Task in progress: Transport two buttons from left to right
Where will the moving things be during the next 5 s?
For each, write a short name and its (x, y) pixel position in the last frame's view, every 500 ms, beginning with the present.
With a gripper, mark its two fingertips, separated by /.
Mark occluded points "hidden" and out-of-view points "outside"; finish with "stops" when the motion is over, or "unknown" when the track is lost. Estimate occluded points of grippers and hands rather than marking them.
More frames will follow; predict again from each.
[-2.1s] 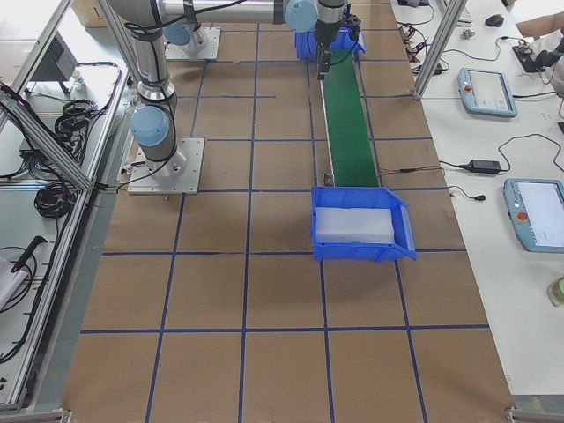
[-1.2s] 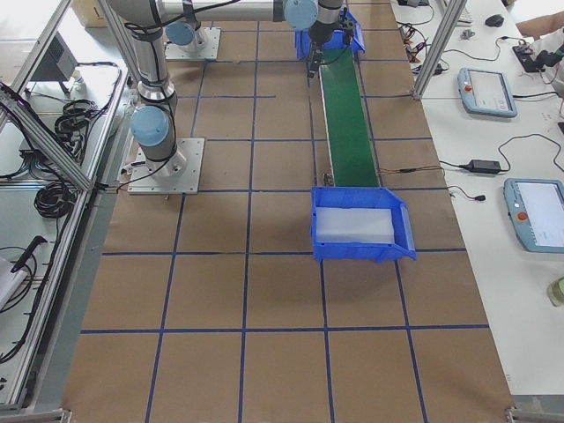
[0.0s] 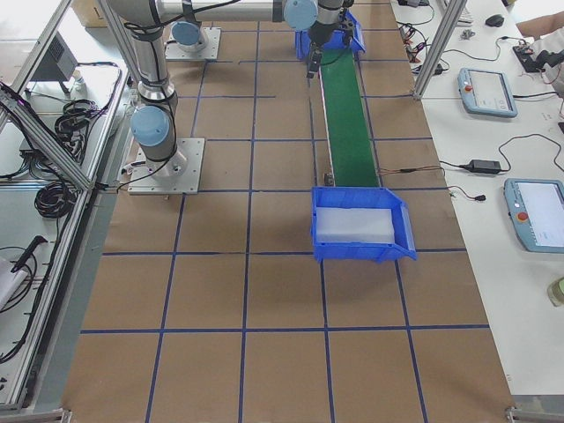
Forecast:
robot's left gripper: (332, 22)/(318, 27) (329, 29)/(315, 32) (323, 34)/(310, 36) (319, 37)/(310, 39) (327, 22)/(321, 25) (334, 14)/(331, 19) (338, 31)/(339, 37) (335, 52)/(337, 58) (334, 56)/(337, 63) (335, 38)/(339, 52) (335, 9)/(335, 22)

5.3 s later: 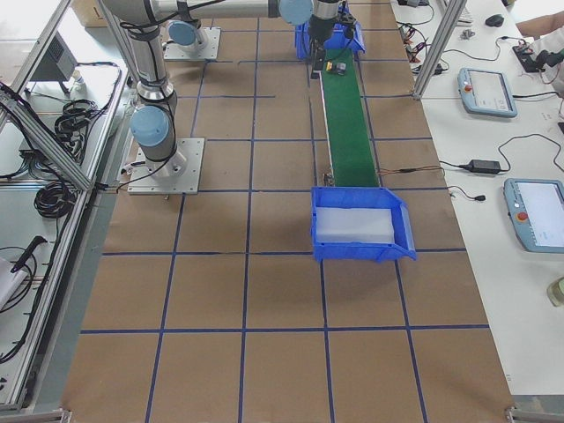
yellow-capped push button: (336, 68) (336, 70) (337, 72) (337, 73) (337, 75) (338, 77) (338, 79) (338, 80) (338, 82) stops
robot's left gripper: (338, 2)/(333, 13) (341, 10)/(329, 17) (347, 27)/(331, 30) (343, 35)/(332, 37) (342, 32)/(335, 33) (340, 8)/(336, 12) (337, 25)/(336, 30) (337, 48)/(337, 53) (334, 53)/(335, 58) (332, 33)/(333, 44) (306, 5)/(307, 16)

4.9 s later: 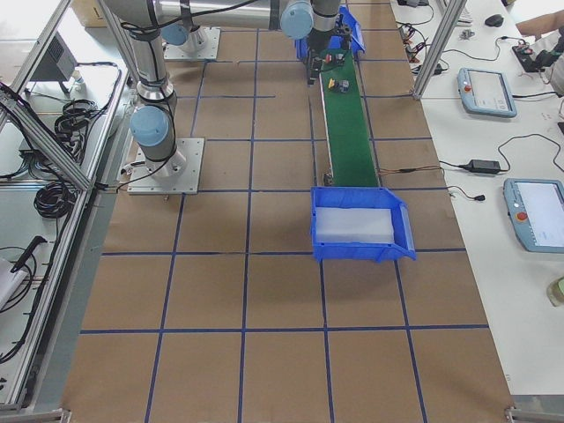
yellow-capped push button: (339, 85) (339, 87) (340, 89) (340, 91) (340, 93) (340, 95) (341, 97) (341, 99) (342, 101) (342, 103) (342, 106)
red-capped push button: (335, 59) (336, 61) (336, 62) (336, 64) (336, 66) (336, 68) (336, 70) (337, 72) (337, 74) stops
robot's left gripper: (316, 11)/(316, 23) outside/(296, 1) outside outside outside outside outside/(311, 0) outside outside outside outside

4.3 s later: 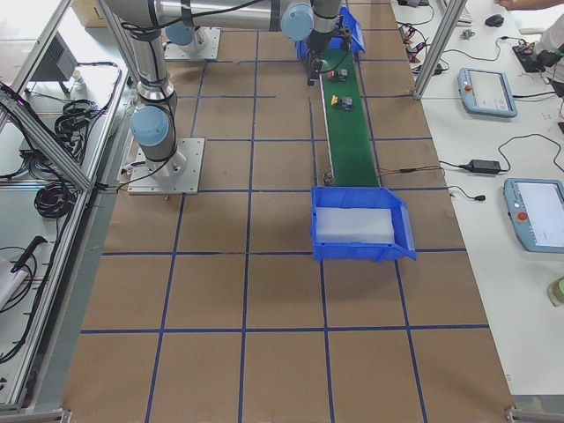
yellow-capped push button: (342, 102) (342, 105) (343, 107) (343, 109) (344, 112) (345, 114) (345, 116) (345, 118) (348, 118) (357, 117) (371, 119)
red-capped push button: (337, 75) (338, 77) (338, 79) (338, 81) (339, 83) (339, 85) hidden hidden hidden (341, 94) (341, 96)
robot's left gripper: outside/(323, 1) outside outside outside outside stops
robot's right gripper: (308, 67)/(310, 84) (309, 67)/(310, 84) (309, 67)/(311, 84) (320, 69)/(322, 87) (349, 86)/(351, 103) (348, 103)/(350, 120) (348, 107)/(350, 124) (349, 111)/(351, 127) (348, 117)/(349, 126) (358, 110)/(360, 118) (376, 116)/(378, 124)

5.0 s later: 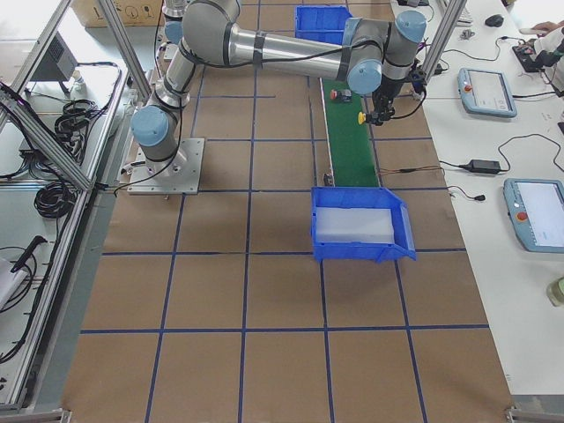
yellow-capped push button: (371, 118) (370, 159) (369, 200) (369, 223) (370, 228) stops
red-capped push button: (341, 96) (341, 98) (342, 100) (342, 102) (343, 104) (343, 107) (343, 109) (344, 112) (344, 114) (345, 117) (351, 119)
robot's right gripper: (376, 116)/(378, 124) (382, 159)/(385, 169) (376, 207)/(379, 218) (373, 222)/(376, 233) (376, 220)/(379, 233) (382, 206)/(387, 222) (379, 144)/(386, 160) (364, 106)/(374, 123) (357, 95)/(367, 112) (351, 105)/(358, 121) (350, 112)/(353, 125)

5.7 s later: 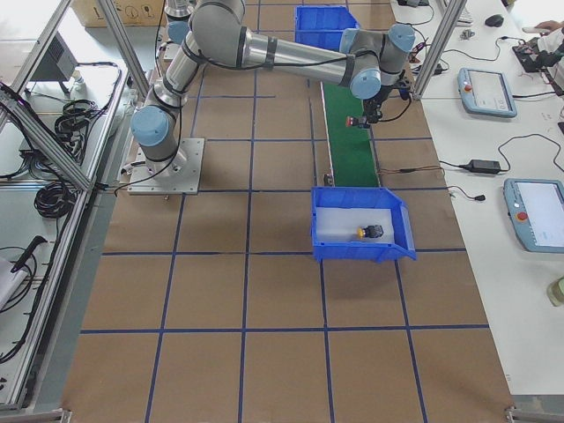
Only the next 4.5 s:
red-capped push button: (358, 122) (365, 158) (371, 193) (363, 203) (355, 213) stops
robot's right gripper: (364, 119)/(366, 127) (378, 147)/(381, 156) (377, 188)/(381, 198) (367, 203)/(370, 214) (359, 209)/(362, 220) (358, 215)/(361, 225) (357, 216)/(360, 226) (360, 208)/(364, 220) (362, 193)/(370, 217) (357, 140)/(369, 162)

